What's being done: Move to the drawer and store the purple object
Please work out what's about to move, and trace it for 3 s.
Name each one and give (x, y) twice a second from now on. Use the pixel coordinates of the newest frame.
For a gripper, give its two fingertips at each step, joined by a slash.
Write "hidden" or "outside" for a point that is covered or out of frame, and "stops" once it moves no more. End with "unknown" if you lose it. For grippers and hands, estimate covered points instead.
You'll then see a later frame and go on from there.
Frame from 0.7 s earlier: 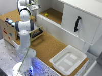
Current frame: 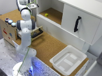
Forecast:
gripper: (30, 13)/(25, 14) (30, 14)/(25, 15) (30, 14)/(25, 15) (29, 15)/(27, 15) (31, 14)/(29, 14) (33, 17)/(30, 17) (31, 22)/(29, 22)

